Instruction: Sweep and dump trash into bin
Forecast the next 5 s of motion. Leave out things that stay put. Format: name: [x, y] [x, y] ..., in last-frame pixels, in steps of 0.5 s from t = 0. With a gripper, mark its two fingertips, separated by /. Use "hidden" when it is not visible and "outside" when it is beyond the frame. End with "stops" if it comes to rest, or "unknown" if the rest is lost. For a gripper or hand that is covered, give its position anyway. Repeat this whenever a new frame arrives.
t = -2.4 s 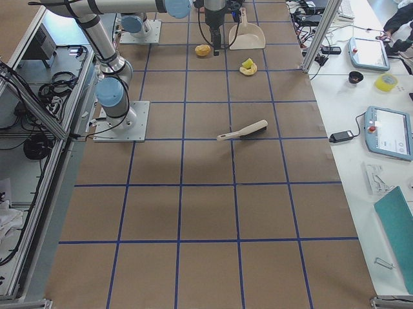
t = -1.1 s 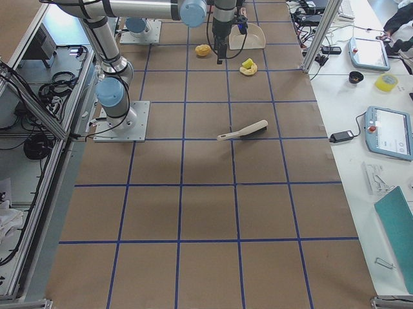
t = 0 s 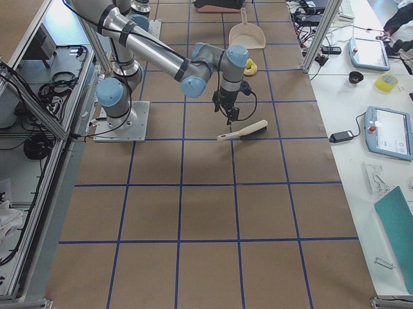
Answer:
beige hand brush: [245, 131] [245, 131] [245, 131] [245, 130] [245, 128] [245, 126] [242, 117] [239, 106] [237, 94] [236, 81] [234, 74]
robot's left gripper: [238, 5]/[252, 5] [242, 12]/[255, 11] [240, 16]/[253, 15] [239, 15]/[251, 14] [238, 17]/[248, 17] [242, 17]/[246, 17] [246, 14]/[251, 14] [247, 21]/[252, 21] stops
robot's right gripper: [217, 113]/[228, 125] [220, 124]/[230, 136] [221, 129]/[230, 141] [220, 131]/[229, 142] [222, 136]/[226, 140] [223, 133]/[226, 137] [220, 120]/[222, 124] [215, 104]/[216, 108] [212, 85]/[212, 88] [212, 72]/[211, 75] [213, 68]/[212, 71]

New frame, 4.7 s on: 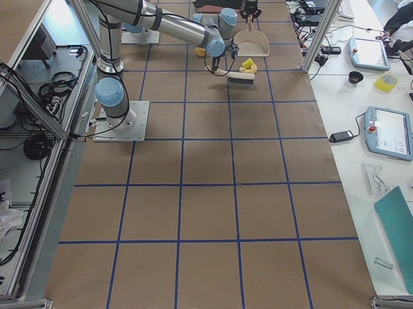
beige hand brush: [235, 76] [234, 72] [233, 68] [232, 61] [230, 51] [230, 47] [237, 56] [242, 63] [237, 52] [230, 49] [223, 51]
curved croissant: [248, 70] [249, 68] [251, 66] [251, 64] [252, 61] [253, 59] [253, 59] [253, 58] [247, 47] [242, 41] [239, 39]
yellow-green sponge: [248, 64] [249, 62] [249, 61] [251, 59] [255, 56] [257, 54] [257, 54] [258, 54] [258, 46] [257, 42] [254, 39]
robot's right gripper: [213, 70]/[212, 73] [213, 66]/[212, 69] [212, 62]/[212, 66] [211, 53]/[210, 56] [209, 41]/[209, 44] [208, 38]/[207, 42] [216, 50]/[216, 53] [223, 59]/[223, 62] [220, 50]/[220, 53] [210, 39]/[210, 42] [212, 40]/[211, 44]

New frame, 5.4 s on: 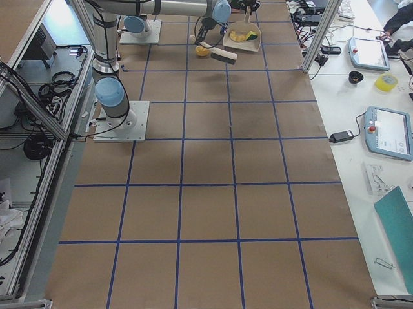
beige hand brush: [217, 52] [209, 54] [201, 56] [193, 58] [198, 53] [204, 47] [210, 41] [212, 43] [214, 45] [217, 49] [231, 62]
beige dustpan: [243, 35] [233, 36] [223, 36] [213, 37] [213, 38] [213, 38] [213, 38] [213, 38] [213, 37] [214, 37] hidden
orange-brown bread roll: [203, 50] [203, 50] [203, 50] [203, 50] [206, 46] [210, 41] [214, 37] [215, 37] [215, 38] [216, 39] hidden
curved croissant: [237, 37] [227, 38] [217, 38] [207, 39] [207, 38] [207, 37] [208, 36] [208, 36] [207, 36] [207, 37] hidden
yellow-green sponge: [251, 36] [241, 37] [231, 38] [221, 39] [220, 37] [221, 36] [221, 35] [222, 35] [222, 36] [222, 37] hidden
robot's left gripper: [246, 15]/[251, 16] [230, 14]/[235, 15] [220, 18]/[224, 19] [216, 19]/[221, 20] [217, 18]/[221, 19] [218, 18]/[222, 18] [218, 18]/[222, 19] [217, 21]/[222, 22] [217, 23]/[221, 24] [219, 21]/[223, 22] [226, 6]/[231, 7]
robot's right gripper: [197, 41]/[197, 44] [180, 45]/[178, 48] [173, 43]/[171, 45] [176, 44]/[173, 46] [186, 39]/[184, 41] [192, 32]/[190, 35] [192, 32]/[191, 35] [193, 33]/[192, 36] [193, 36]/[192, 39] [195, 40]/[194, 42] [208, 53]/[207, 55]

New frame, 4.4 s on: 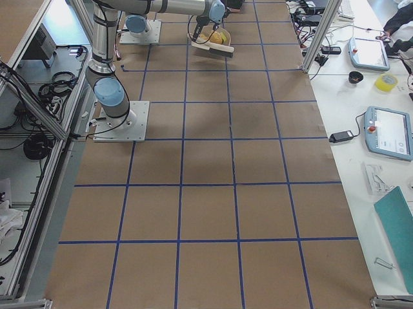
beige hand brush: [215, 47] [230, 61] [242, 79] [251, 108] [251, 124] [250, 128] [248, 130] stops
robot's left gripper: [218, 22]/[223, 23] [226, 8]/[231, 9] outside outside outside outside outside outside outside outside outside
robot's right gripper: [195, 39]/[194, 41] [206, 51]/[205, 53] [221, 74]/[221, 77] [227, 104]/[227, 108] [227, 124]/[227, 128] [225, 127]/[225, 131] [224, 128]/[225, 132] [224, 128]/[225, 133] [225, 122]/[227, 135] [231, 114]/[233, 129] [238, 94]/[240, 108]

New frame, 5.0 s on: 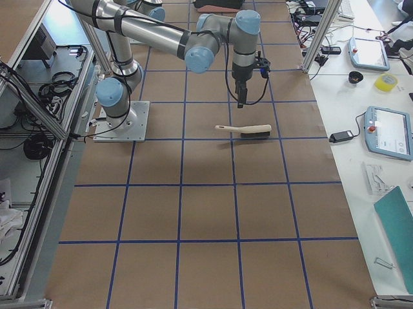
beige dustpan: hidden hidden [244, 15] [246, 20] [250, 30] [250, 33] [250, 36] stops
robot's left gripper: outside outside outside [248, 6]/[253, 7] [249, 14]/[254, 14] [249, 16]/[253, 16] [247, 18]/[252, 18] [246, 19]/[251, 19] [245, 19]/[250, 19] [242, 17]/[251, 17] [246, 1]/[257, 5]
robot's right gripper: [238, 94]/[240, 108] [242, 69]/[244, 84] [240, 47]/[241, 62] [231, 31]/[229, 44] [230, 31]/[229, 44] [231, 32]/[231, 45] [230, 33]/[231, 46] stops

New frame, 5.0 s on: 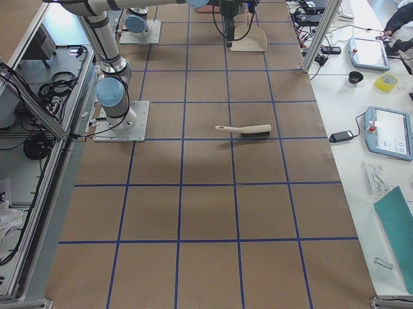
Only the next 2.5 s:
robot's left gripper: [246, 1]/[257, 5] outside outside outside outside outside

